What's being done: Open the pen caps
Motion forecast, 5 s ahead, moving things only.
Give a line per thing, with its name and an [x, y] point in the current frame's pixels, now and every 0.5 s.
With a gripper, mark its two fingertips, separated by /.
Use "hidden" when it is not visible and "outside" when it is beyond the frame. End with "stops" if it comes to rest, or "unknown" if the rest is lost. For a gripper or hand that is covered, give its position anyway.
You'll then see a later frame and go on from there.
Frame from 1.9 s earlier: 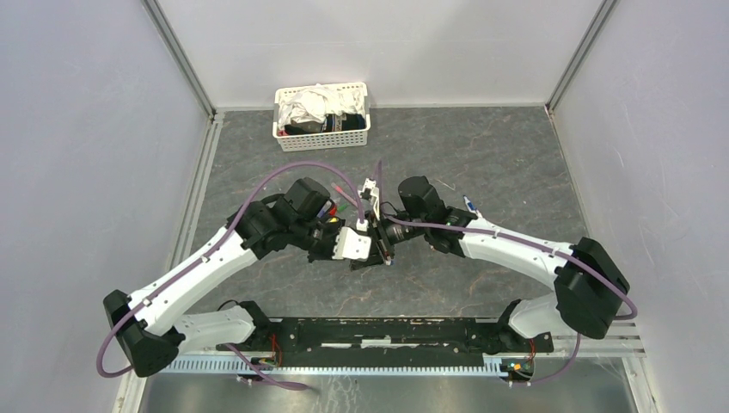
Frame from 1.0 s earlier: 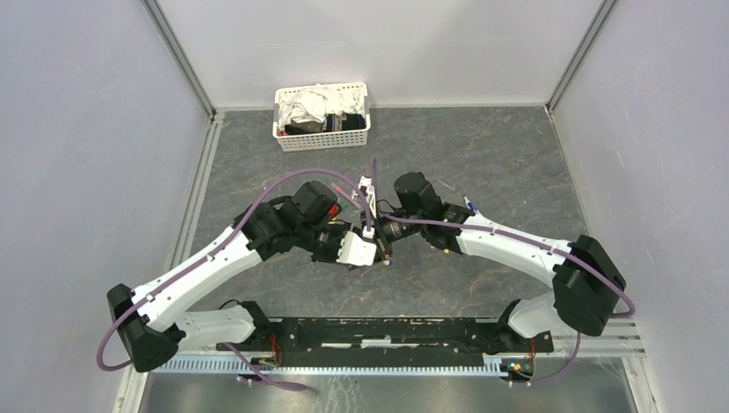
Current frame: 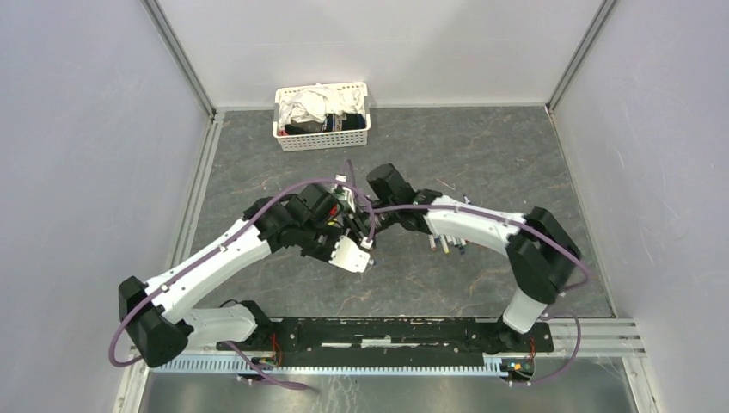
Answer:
white pen with blue tip: [360, 245] [374, 266] [366, 263] stops
robot's left gripper: [332, 245]/[331, 249] [311, 241]/[311, 241] [330, 247]/[327, 267] [337, 252]/[335, 263] [338, 251]/[335, 266] [342, 253]/[341, 259] [339, 251]/[336, 263] [345, 252]/[342, 260] [344, 254]/[342, 260] stops
robot's right gripper: [340, 266]/[340, 265] [380, 302]/[381, 301] [366, 269]/[367, 267] [364, 266]/[364, 264] [360, 266]/[360, 265] [352, 262]/[352, 260] [356, 266]/[357, 264] [356, 265]/[356, 264] [350, 274]/[353, 264] [343, 271]/[343, 270] [343, 272]/[343, 271]

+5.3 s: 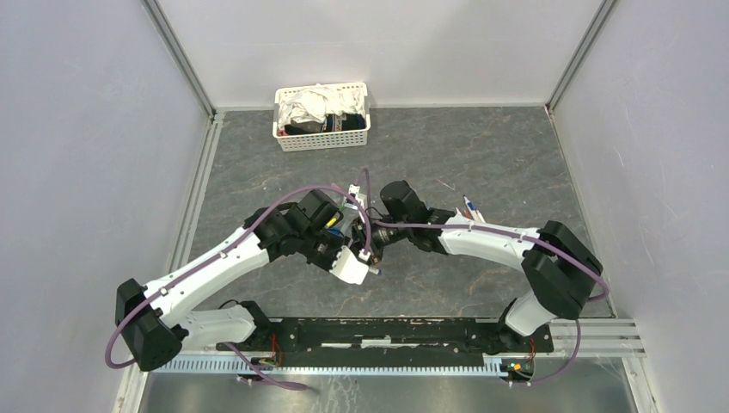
white pen with blue tip: [361, 260] [359, 236] [400, 298] [371, 263] [370, 262] [367, 260] [377, 266] [400, 283] [418, 258] [422, 230] [420, 226]
light blue pen cap: hidden hidden [380, 293] hidden hidden hidden hidden hidden hidden hidden [339, 224]
robot's left gripper: [345, 256]/[343, 261] [332, 241]/[331, 245] [312, 228]/[312, 228] [351, 253]/[344, 268] [350, 257]/[349, 260] [347, 257]/[346, 261] [341, 242]/[340, 246] [319, 224]/[318, 227] [330, 226]/[330, 229] [341, 219]/[341, 221] [340, 210]/[341, 228]
robot's right gripper: [343, 270]/[343, 269] [333, 255]/[334, 254] [391, 305]/[392, 304] [357, 274]/[358, 273] [353, 271]/[354, 270] [346, 274]/[346, 273] [342, 259]/[343, 259] [402, 311]/[402, 310] [407, 253]/[408, 252] [410, 225]/[412, 224] [413, 218]/[417, 217]

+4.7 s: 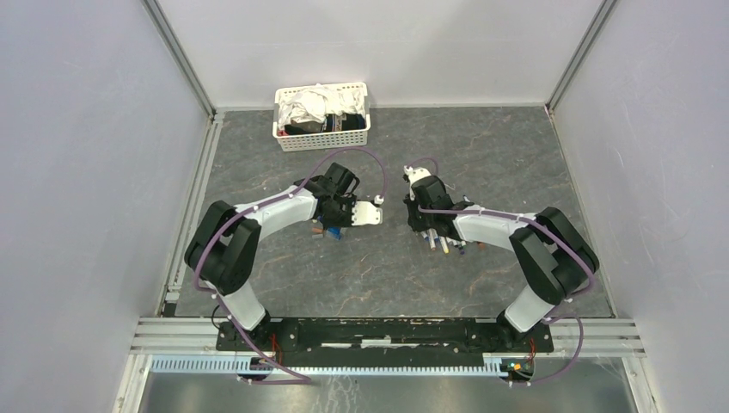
pink pen: hidden hidden [347, 197] [347, 197] [350, 198] [359, 196] [364, 206] [356, 229] [357, 234] [360, 235] [384, 251]
pink pen cap: hidden hidden [338, 189] [338, 189] [339, 191] hidden [349, 197] [338, 222] [339, 229] [342, 229] hidden
robot's left gripper: [340, 218]/[340, 225] [344, 191]/[347, 216] [302, 142]/[321, 168] [285, 166]/[306, 188] [287, 172]/[308, 194] [287, 174]/[308, 196] [308, 186]/[319, 213] [334, 205]/[333, 234] [337, 233]/[336, 235] [337, 235]/[337, 237] [312, 210]/[312, 212]
robot's right gripper: [412, 220]/[413, 220] [413, 219]/[420, 217] [390, 199]/[403, 193] [343, 193]/[352, 185] [342, 189]/[349, 182] [353, 193]/[353, 193] [355, 197]/[355, 197] [347, 228]/[347, 228] [343, 231]/[345, 228] [345, 235]/[345, 235] [383, 261]/[383, 261]

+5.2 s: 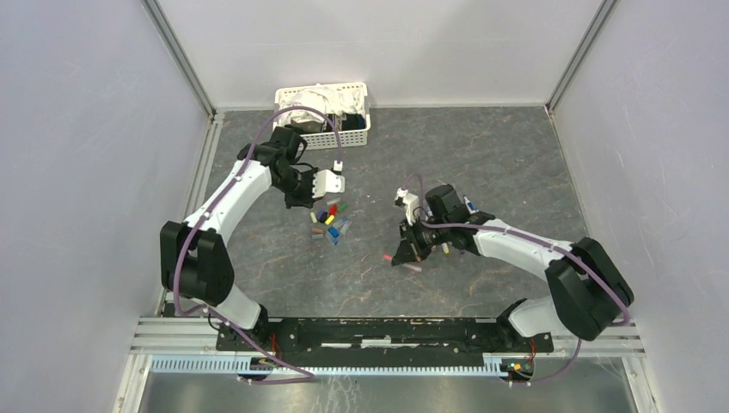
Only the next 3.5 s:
pink pen: [403, 264] [442, 222] [449, 226] stops
robot's left gripper: [313, 204]/[313, 206] [340, 208]/[342, 219] [335, 171]/[347, 197] [299, 143]/[321, 166] [264, 171]/[292, 181] [270, 196]/[297, 201] [266, 199]/[293, 204] [263, 192]/[291, 196]
robot's right gripper: [394, 261]/[394, 261] [435, 215]/[435, 215] [446, 215]/[449, 215] [443, 217]/[452, 216] [477, 194]/[510, 199] [512, 223]/[544, 232] [501, 197]/[536, 204] [496, 198]/[530, 201]

